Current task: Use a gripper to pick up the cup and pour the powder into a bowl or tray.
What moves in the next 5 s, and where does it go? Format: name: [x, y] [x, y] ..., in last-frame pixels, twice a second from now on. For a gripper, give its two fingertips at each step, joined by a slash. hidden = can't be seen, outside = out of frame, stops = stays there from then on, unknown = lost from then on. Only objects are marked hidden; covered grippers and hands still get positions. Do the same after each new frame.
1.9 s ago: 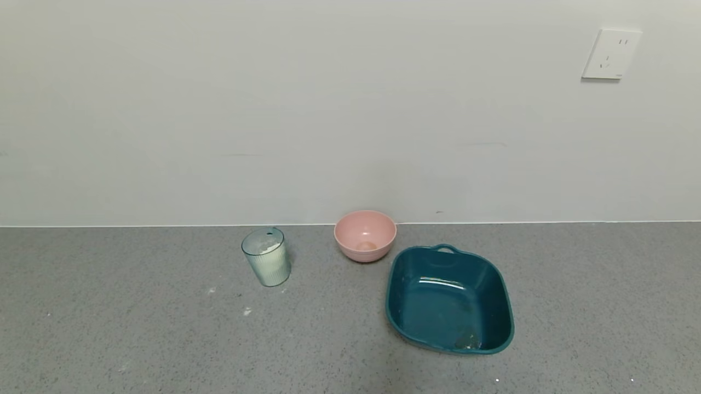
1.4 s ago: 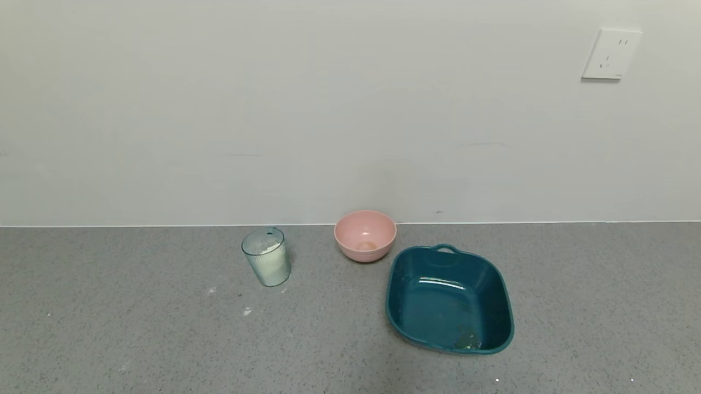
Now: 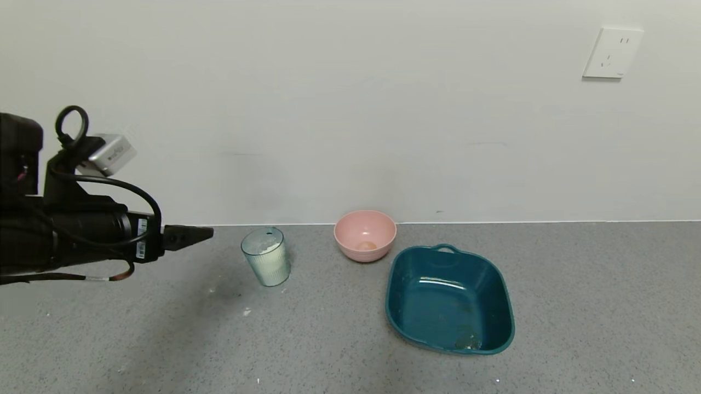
robot's left gripper: [149, 222]/[207, 229] [185, 266]/[236, 276] [209, 280]/[255, 290] [221, 285]/[265, 295] [236, 280]/[277, 289] [242, 272]/[282, 281] [245, 268]/[285, 275] [247, 263]/[287, 270] [248, 257]/[287, 264] stops

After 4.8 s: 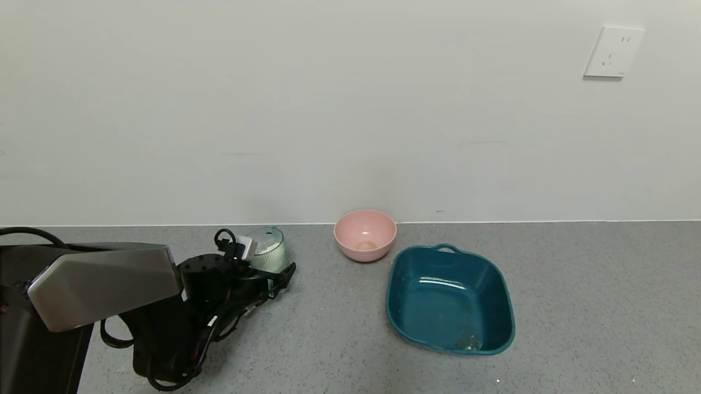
clear ribbed cup: [266, 257] [268, 256] [269, 256] [269, 256] [267, 254] [275, 249] [291, 242] [306, 235] [330, 231] [349, 231] [364, 233]
white powder: [268, 264] [270, 263] [271, 263] [270, 263] [268, 261] [276, 256] [291, 249] [306, 243] [329, 240] hidden hidden
robot's left gripper: [253, 257]/[292, 264] [258, 257]/[288, 262] [259, 258]/[287, 263] [258, 258]/[287, 263] [256, 257]/[285, 262] [255, 247]/[285, 253] [270, 240]/[302, 249] [290, 238]/[323, 251] [308, 227]/[342, 245] [322, 223]/[352, 246] [339, 223]/[364, 250]

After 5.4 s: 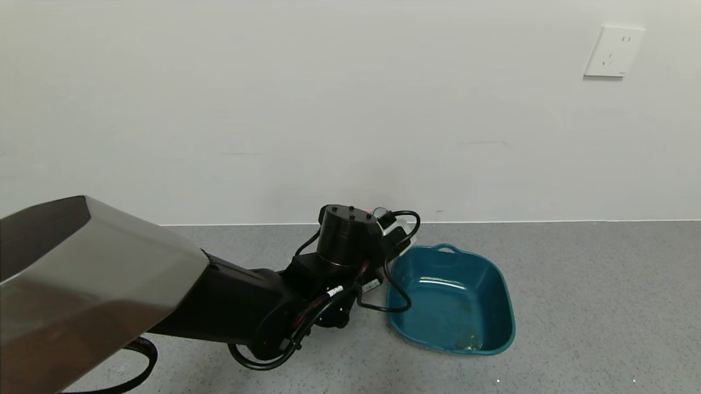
clear ribbed cup: [376, 235] [383, 239] [383, 242] [383, 245] [384, 245] [386, 246] [391, 249] [395, 252] stops
white powder: hidden hidden hidden hidden hidden [378, 250] [387, 256] [398, 268] [411, 290] [417, 300] [423, 311]
robot's left gripper: [352, 227]/[372, 257] [361, 227]/[375, 261] [363, 225]/[371, 260] [368, 225]/[369, 261] [373, 224]/[367, 260] [380, 220]/[370, 255] [390, 222]/[377, 257] [396, 226]/[380, 260] stops

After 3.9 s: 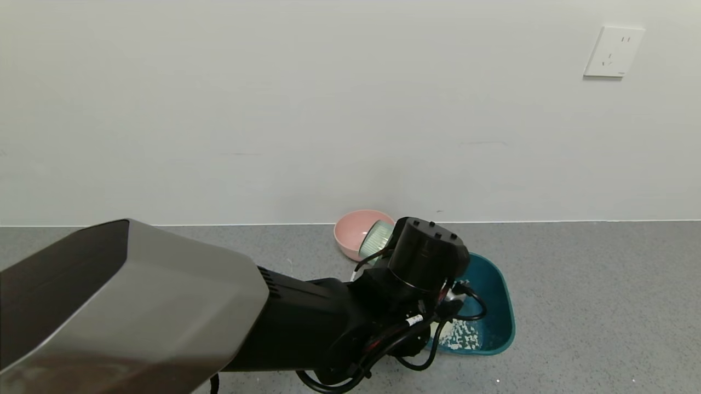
clear ribbed cup: [395, 254] [395, 255] [395, 255] [394, 256] [394, 256] [396, 251] [396, 240] [388, 229] [368, 216] [346, 212] [308, 208]
white powder: [411, 289] [417, 299] [422, 309] [428, 318] [432, 322] stops
robot's left gripper: [399, 229]/[380, 262] [398, 230]/[377, 262] [398, 230]/[376, 262] [399, 229]/[377, 261] [399, 229]/[377, 262] [401, 224]/[380, 257] [395, 214]/[382, 250] [375, 207]/[376, 245] [348, 195]/[364, 231] [323, 203]/[351, 233] [296, 199]/[330, 226]

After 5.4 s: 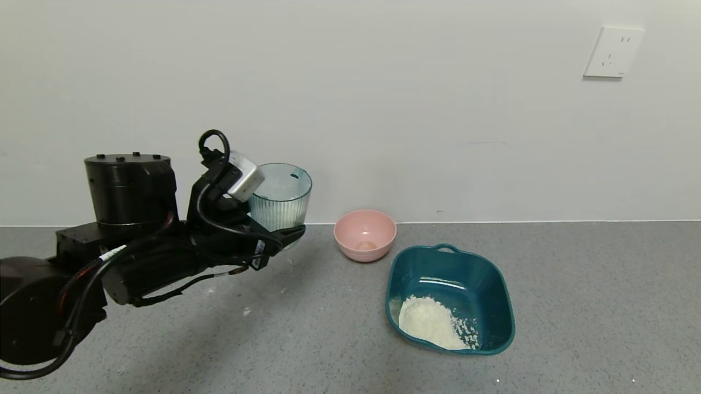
clear ribbed cup: [278, 205] [272, 215] [266, 226] [263, 237] [266, 247] [269, 258] stops
robot's left gripper: [259, 202]/[292, 223] [233, 198]/[265, 208] [245, 221]/[275, 229] [257, 246]/[284, 253] [261, 256]/[287, 264] [260, 260]/[290, 268] [258, 260]/[291, 269] [238, 254]/[276, 265] [174, 237]/[228, 252] [27, 229]/[112, 251] outside

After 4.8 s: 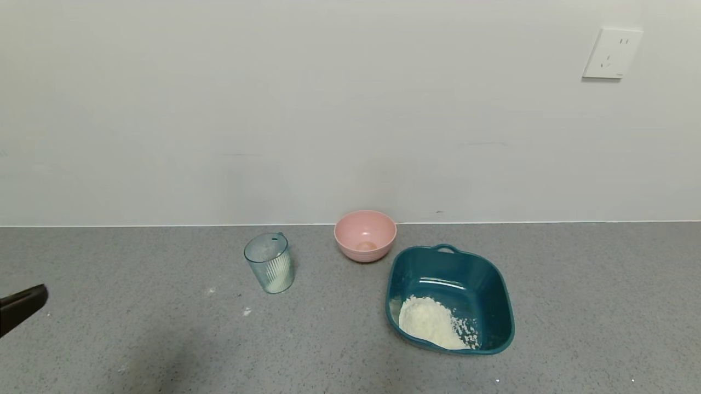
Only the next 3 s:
robot's left gripper: outside/[26, 287] outside outside outside outside outside outside

